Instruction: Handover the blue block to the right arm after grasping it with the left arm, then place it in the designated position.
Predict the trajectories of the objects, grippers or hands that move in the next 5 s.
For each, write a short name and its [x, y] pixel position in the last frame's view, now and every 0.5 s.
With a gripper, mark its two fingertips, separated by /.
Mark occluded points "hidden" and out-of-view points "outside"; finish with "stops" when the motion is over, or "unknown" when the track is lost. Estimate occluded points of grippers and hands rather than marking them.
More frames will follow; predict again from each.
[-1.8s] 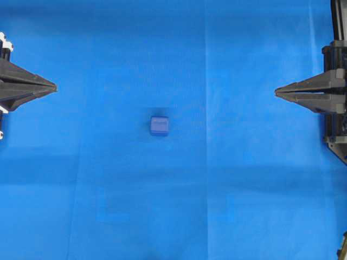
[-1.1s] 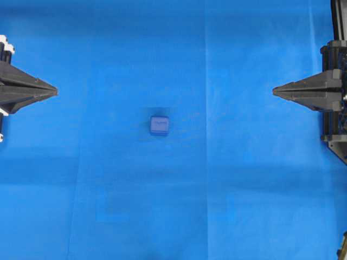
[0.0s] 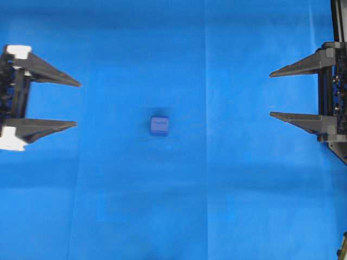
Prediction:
robot's left gripper: [78, 78]/[70, 128] [144, 76]/[140, 126] [179, 79]/[177, 127] [178, 93]/[178, 137] [171, 102]/[172, 144] [172, 102]/[173, 144] [172, 102]/[174, 144] [172, 102]/[173, 144] [172, 102]/[173, 144] [172, 110]/[174, 149] [168, 113]/[170, 148]
robot's right gripper: [276, 120]/[273, 69] [274, 120]/[271, 70] [274, 120]/[271, 70] [274, 120]/[271, 70] [274, 121]/[270, 71] [273, 121]/[270, 72] [273, 121]/[270, 72] [273, 122]/[270, 72] [273, 122]/[270, 72] [269, 123]/[266, 73] [268, 123]/[265, 74]

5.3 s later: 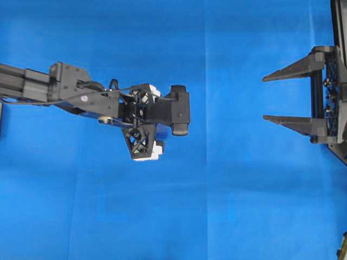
blue block: [159, 126] [159, 126] [159, 126] [155, 122] [147, 113] [141, 106] [140, 105] [140, 105] [138, 104] [136, 102] [135, 101]
robot's left gripper: [167, 117]/[169, 151] [167, 119]/[169, 149] [163, 123]/[163, 141] [162, 119]/[162, 138] [158, 107]/[157, 130] [151, 98]/[150, 123] [151, 98]/[149, 123] [151, 98]/[150, 123] [152, 99]/[151, 124] [153, 95]/[151, 121] [145, 90]/[143, 117]

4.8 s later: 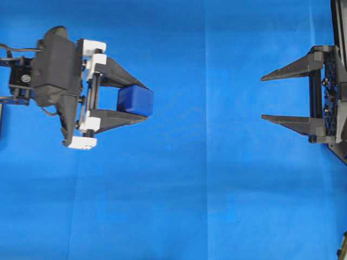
robot's right gripper: [266, 123]/[263, 74] [264, 123]/[261, 74] [265, 128]/[262, 76] [262, 126]/[267, 86] [261, 123]/[268, 88] [262, 124]/[269, 88] [251, 122]/[258, 86] [204, 119]/[202, 83] [156, 120]/[146, 84] [131, 124]/[118, 89] [127, 114]/[117, 95]

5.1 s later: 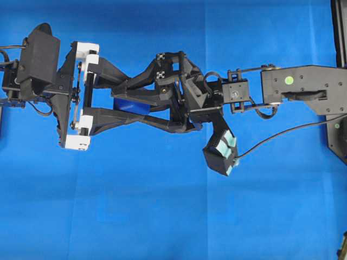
blue block: [132, 100] [132, 101] [132, 103] [135, 105] [183, 101] [200, 98] [212, 96] [212, 99] [214, 100] [216, 99] [217, 99]
robot's left gripper: [145, 90]/[143, 116] [145, 91]/[143, 117] [146, 80]/[141, 131] [146, 80]/[141, 131] [140, 80]/[134, 131] [140, 80]/[134, 131] [139, 82]/[134, 134] [139, 83]/[133, 134] [139, 84]/[133, 135] stops
robot's right gripper: [127, 114]/[118, 96] [127, 115]/[118, 97] [127, 116]/[118, 98] [128, 117]/[120, 99] [173, 115]/[168, 99] [201, 112]/[197, 97] [201, 112]/[197, 97] [200, 113]/[197, 94] [200, 114]/[198, 92] [204, 112]/[202, 91] [204, 112]/[202, 91]

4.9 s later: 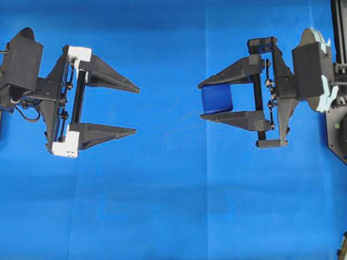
blue block: [217, 99] [217, 99] [217, 99] [217, 99] [227, 99] [237, 100] [239, 100] [221, 109] [188, 119] [166, 123] [160, 126]
robot's right gripper: [203, 113]/[202, 91] [203, 112]/[202, 91] [203, 113]/[202, 91] [204, 112]/[203, 91] [217, 114]/[218, 95] [226, 112]/[226, 93] [225, 112]/[226, 93] [207, 122]/[208, 104] [174, 131]/[175, 115] [152, 132]/[154, 118] [149, 137]/[152, 123]

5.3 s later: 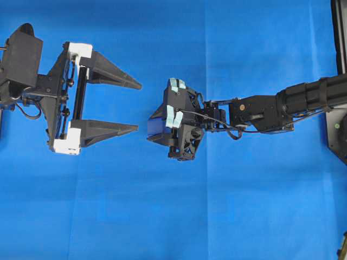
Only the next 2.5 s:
robot's right gripper: [146, 137]/[148, 124] [142, 141]/[144, 126] [141, 149]/[147, 118] [149, 144]/[153, 111] [171, 134]/[174, 95] [201, 120]/[203, 75]

